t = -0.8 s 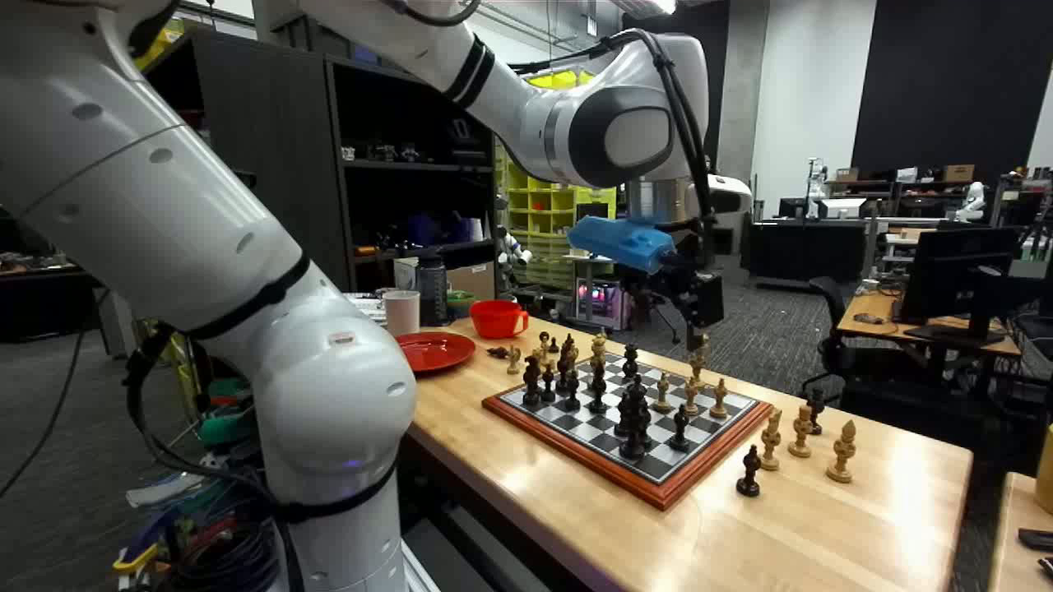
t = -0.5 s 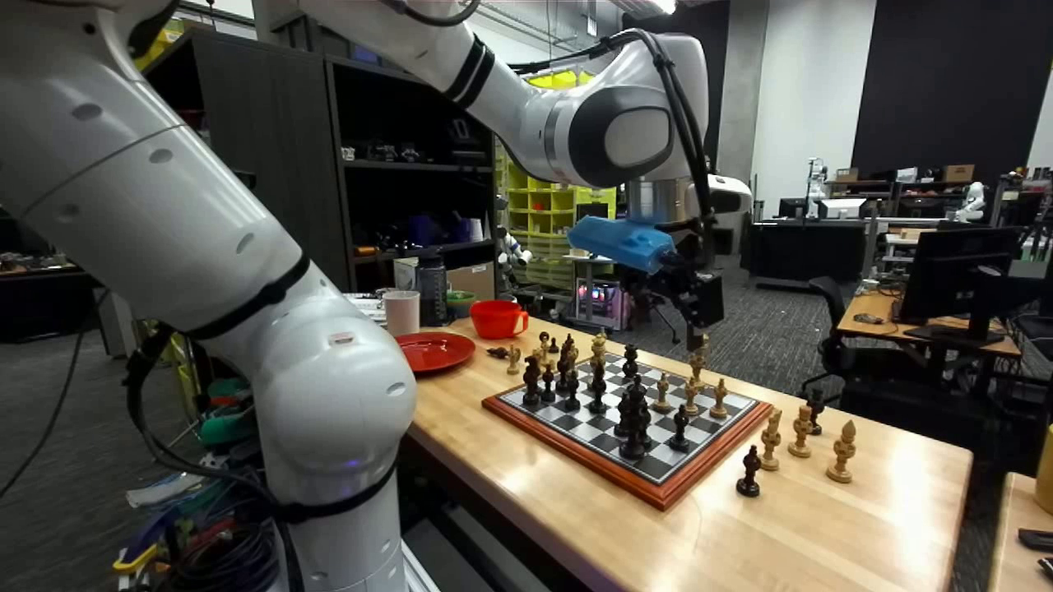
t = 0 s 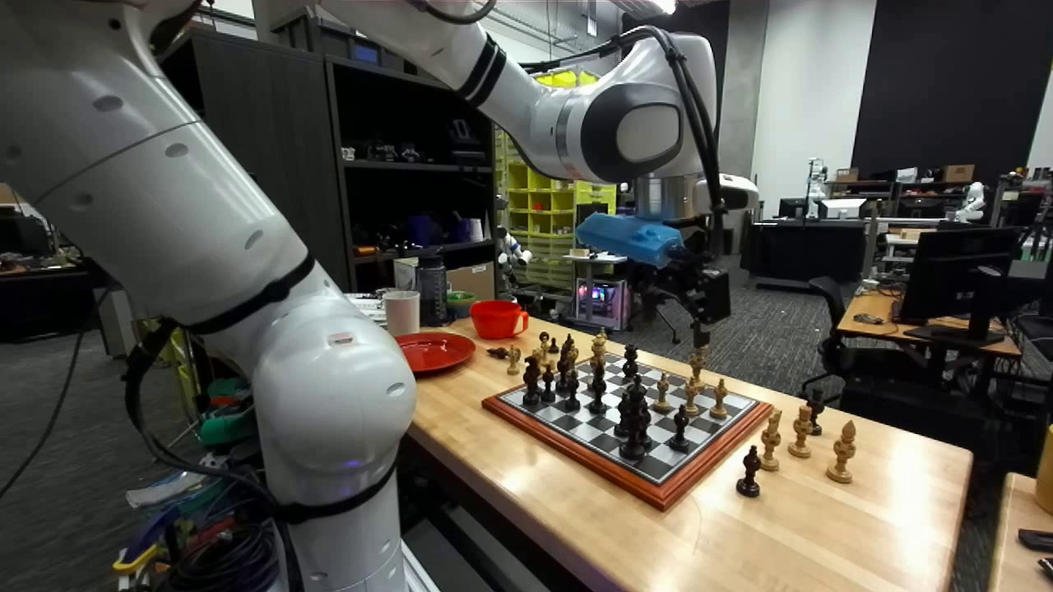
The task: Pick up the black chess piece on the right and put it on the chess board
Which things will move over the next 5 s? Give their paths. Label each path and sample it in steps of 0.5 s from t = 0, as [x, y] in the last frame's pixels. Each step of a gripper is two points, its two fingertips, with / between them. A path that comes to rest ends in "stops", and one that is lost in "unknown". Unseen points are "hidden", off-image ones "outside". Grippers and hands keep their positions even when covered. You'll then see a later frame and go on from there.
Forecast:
black chess pawn: [749, 472] [749, 472] [749, 472] [749, 472] [749, 472] [749, 472] [749, 472] [749, 472] [749, 472] [747, 472] [756, 411]
gripper: [700, 347]/[652, 324] [735, 342]/[686, 321] [734, 344]/[685, 322] [727, 348]/[684, 326] [722, 363]/[694, 338] [757, 412]/[735, 382] [778, 452]/[760, 419] [774, 462]/[764, 439] [763, 470]/[756, 451] [750, 472]/[747, 463] [764, 422]/[759, 413]

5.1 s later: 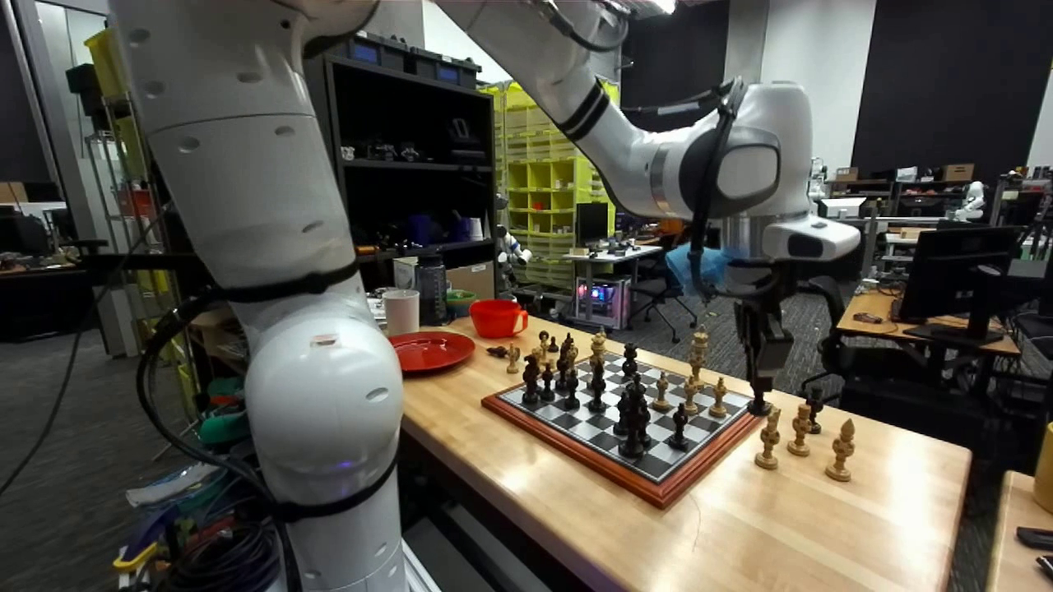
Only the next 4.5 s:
black chess pawn: [758, 391] [673, 334] [617, 328] [591, 341] [578, 350] [574, 366] [579, 380] [587, 395] [592, 409] [592, 410]
gripper: [761, 393]/[755, 385] [677, 326]/[668, 319] [618, 327]/[608, 322] [597, 343]/[587, 338] [582, 364]/[572, 358] [577, 382]/[567, 376] [586, 375]/[576, 370] [593, 392]/[582, 389] [599, 407]/[582, 401] [605, 395]/[575, 382]

